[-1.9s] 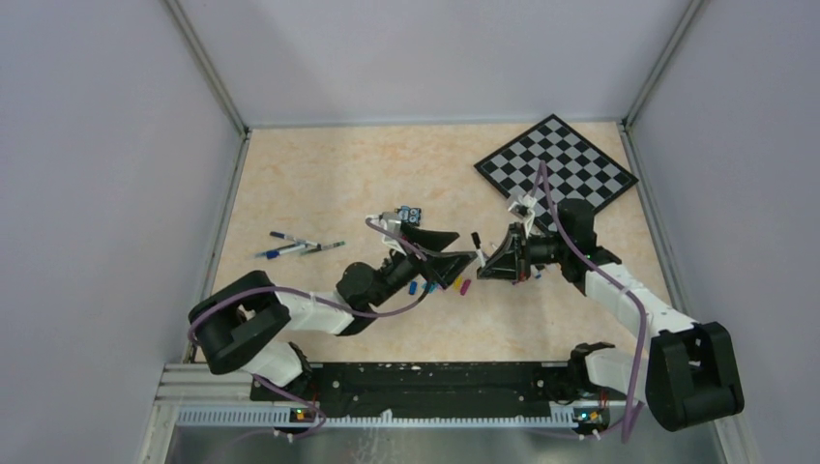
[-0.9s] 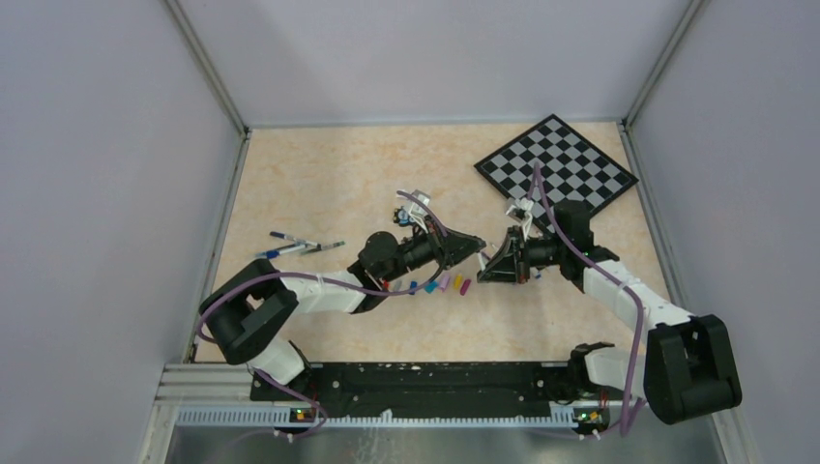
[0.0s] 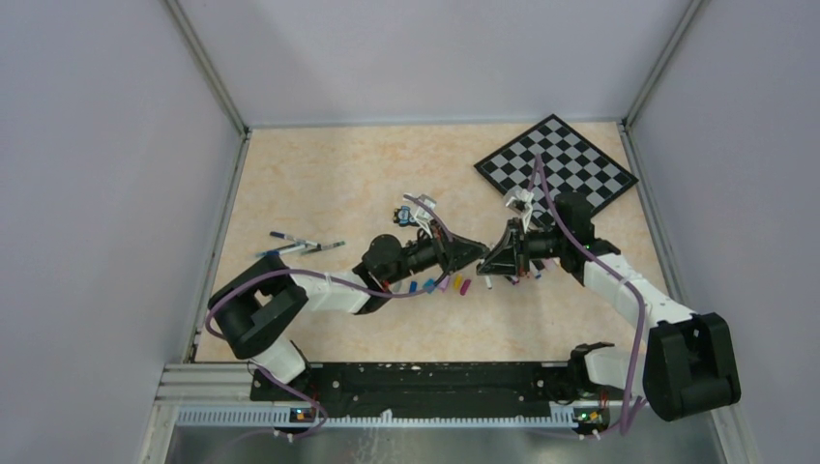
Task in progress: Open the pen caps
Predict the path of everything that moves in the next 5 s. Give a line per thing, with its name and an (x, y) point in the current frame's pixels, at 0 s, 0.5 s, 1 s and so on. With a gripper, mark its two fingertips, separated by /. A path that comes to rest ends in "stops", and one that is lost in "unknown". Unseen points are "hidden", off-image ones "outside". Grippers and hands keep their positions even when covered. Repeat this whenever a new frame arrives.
white marker with black tip: (487, 270) (496, 263) (509, 257) (535, 255) (561, 253) stops
black pen cap: (483, 253) hidden hidden hidden hidden hidden hidden hidden hidden hidden (493, 299)
robot's left gripper: (488, 247)/(488, 247) (419, 167)/(419, 167) (417, 206)/(417, 206) (420, 269)/(420, 269) (417, 277)/(417, 277) (424, 286)/(424, 286) (473, 301)/(473, 301) (480, 294)/(481, 294) (473, 288)/(480, 291) (471, 275)/(481, 280) (471, 282)/(481, 287)
robot's right gripper: (476, 269)/(476, 268) (470, 277)/(470, 277) (512, 244)/(513, 243) (557, 245)/(559, 244) (558, 251)/(562, 249) (554, 246)/(558, 242) (540, 232)/(544, 228) stops

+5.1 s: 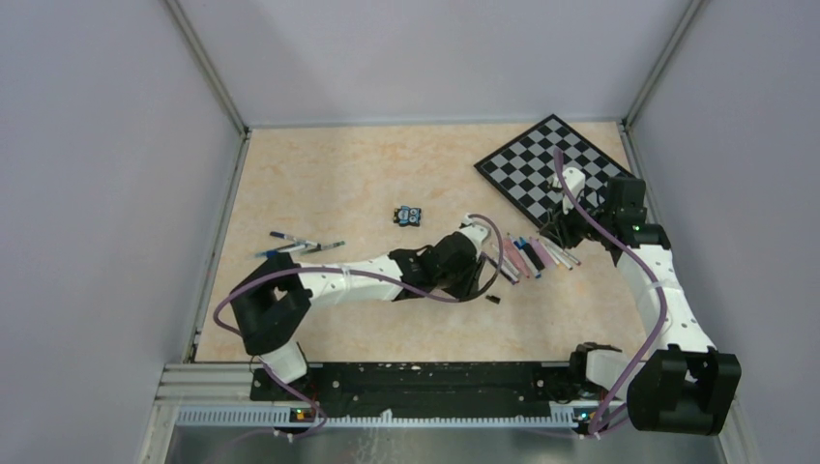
thin green pen: (322, 247) hidden (322, 247) (322, 247) (322, 248) (323, 251) (320, 261) (319, 268) (342, 257) (370, 248) (433, 246)
clear pen cap: (341, 244) hidden (341, 244) (341, 244) (341, 244) (342, 248) (337, 270) (336, 277) (347, 252) (362, 227) (429, 223)
robot's left gripper: (466, 283)/(476, 288) (372, 248)/(401, 248) (323, 254)/(345, 232) (316, 256)/(330, 236) (317, 254)/(326, 240) (319, 255)/(324, 248) (320, 263)/(320, 261) (318, 269)/(318, 269) (327, 262)/(327, 262) (374, 249)/(374, 249) (435, 248)/(435, 248)
robot's right gripper: (541, 231)/(546, 226) (539, 232)/(543, 227) (538, 232)/(542, 227) (538, 232)/(543, 227) (538, 232)/(543, 227) (538, 232)/(543, 227) (538, 232)/(543, 227) (539, 232)/(543, 227) (538, 233)/(543, 227) (525, 242)/(530, 236) (493, 266)/(494, 253)

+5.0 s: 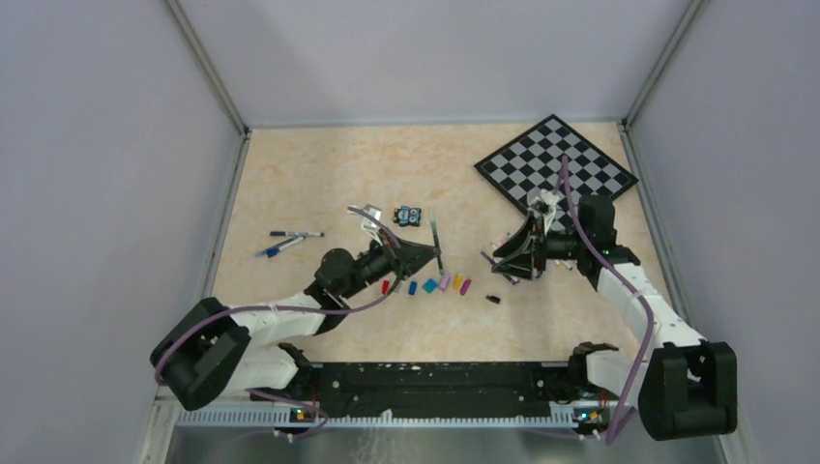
thin green pen: (437, 246) (466, 233) (477, 232) (476, 237) (477, 244) (478, 248) (478, 250) (481, 263) (484, 274) (484, 277) (503, 267)
clear pen cap: (433, 223) (460, 206) (471, 209) (468, 216) (469, 222) hidden hidden hidden hidden (419, 176) (413, 195)
robot's left gripper: (439, 248)/(439, 248) (470, 240)/(470, 240) (482, 243)/(482, 243) (450, 218)/(467, 230) (455, 216)/(475, 212) (459, 227)/(474, 219) (469, 225)/(469, 225) (476, 237)/(476, 237) (476, 237)/(476, 237) (427, 176)/(427, 176) (405, 219)/(405, 219)
robot's right gripper: (491, 267)/(492, 254) (475, 267)/(475, 254) (472, 260)/(472, 259) (474, 265)/(474, 264) (476, 271)/(476, 270) (476, 271)/(476, 270) (477, 272)/(477, 272) (474, 273)/(475, 264) (474, 268)/(474, 268) (471, 271)/(471, 271) (517, 251)/(517, 251)

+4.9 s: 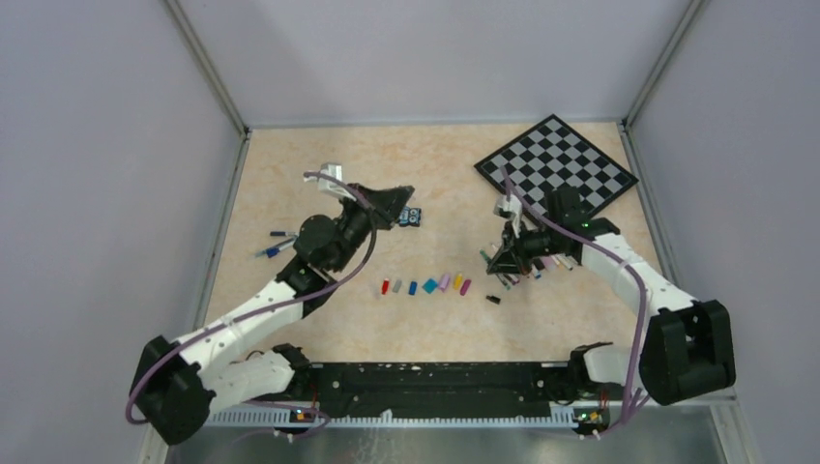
thin green pen: (496, 269) (524, 262) (551, 255) (555, 255) (558, 256) (560, 256) (564, 256) (568, 256) (576, 256) (589, 255) (598, 255)
clear pen cap: (413, 195) hidden hidden hidden hidden hidden hidden (486, 287) stops
robot's left gripper: (410, 186)/(410, 186) (397, 281)/(397, 281) (403, 317)/(403, 317) (460, 316)/(460, 316) (488, 300)/(488, 300) (492, 285)/(492, 285) (489, 277)/(489, 277) (483, 281)/(490, 280) (476, 268)/(490, 269) (403, 262)/(434, 271) (386, 275)/(416, 283)
robot's right gripper: (488, 268)/(488, 267) (543, 246)/(544, 245) (545, 249)/(546, 248) (549, 250)/(550, 250) (552, 251)/(552, 251) (554, 252)/(555, 251) (557, 251)/(558, 251) (559, 251)/(560, 251) (577, 249)/(578, 248) (587, 260)/(589, 258) (590, 252)/(592, 250)

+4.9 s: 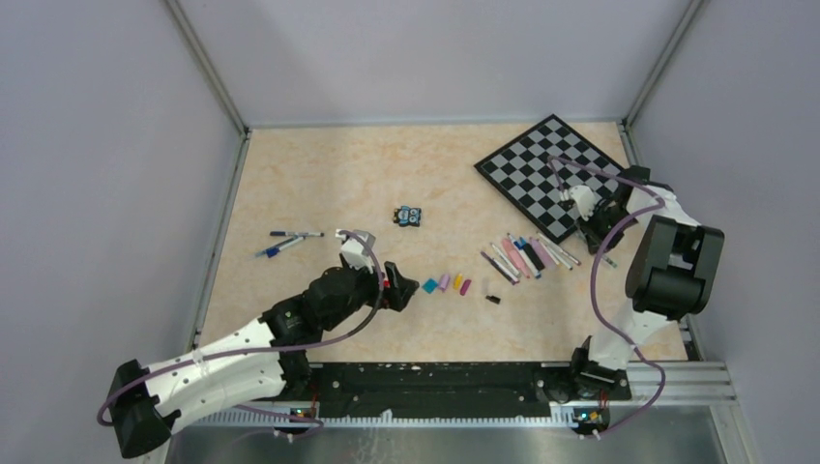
robot's left gripper: (387, 274)/(417, 283) (385, 275)/(415, 283) (382, 273)/(412, 282) (354, 249)/(387, 252) (319, 247)/(348, 232) (285, 243)/(303, 217) (279, 234)/(289, 218) (281, 236)/(289, 225) (284, 232)/(289, 225) (291, 225)/(293, 222) (299, 222)/(304, 217)
robot's right gripper: (591, 252)/(593, 250) (587, 255)/(589, 252) (581, 247)/(584, 243) (538, 235)/(546, 225) (531, 242)/(540, 232) (532, 242)/(542, 232) stops

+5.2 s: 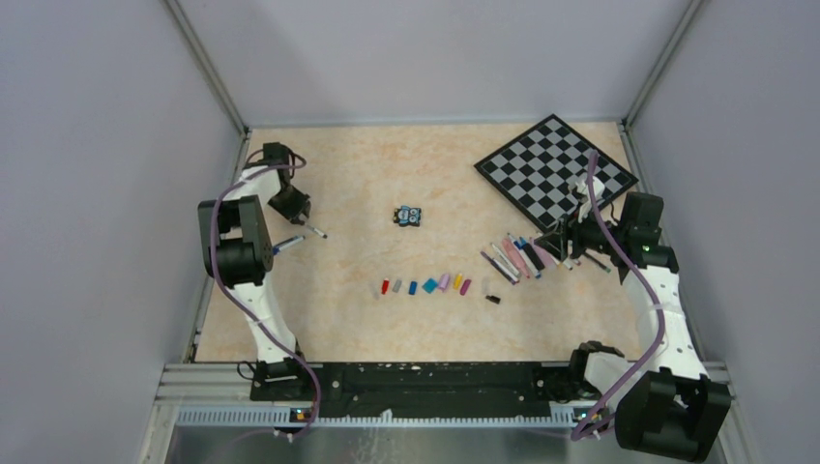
white marker with blue tip: (307, 226) (312, 223) (317, 222) (347, 230) (409, 249) (458, 242) (495, 232) (496, 236) (494, 251) (494, 257) (493, 261)
blue pen cap: hidden hidden hidden hidden (414, 227) (453, 222) (491, 215) (492, 221) (489, 232) (487, 232) (435, 156)
robot's left gripper: (302, 224)/(307, 218) (307, 225)/(310, 223) (312, 222)/(312, 222) (339, 214)/(339, 214) (410, 243)/(410, 243) (473, 244)/(473, 244) (499, 238)/(499, 238) (481, 225)/(501, 243) (484, 221)/(492, 238) (497, 236)/(497, 236) (455, 151)/(455, 151)
robot's right gripper: (535, 239)/(546, 230) (536, 239)/(547, 229) (536, 239)/(547, 229) (527, 251)/(535, 237) (510, 261)/(514, 242) (495, 262)/(496, 249) (491, 258)/(491, 250) (491, 260)/(490, 259) (488, 271)/(488, 270) stops

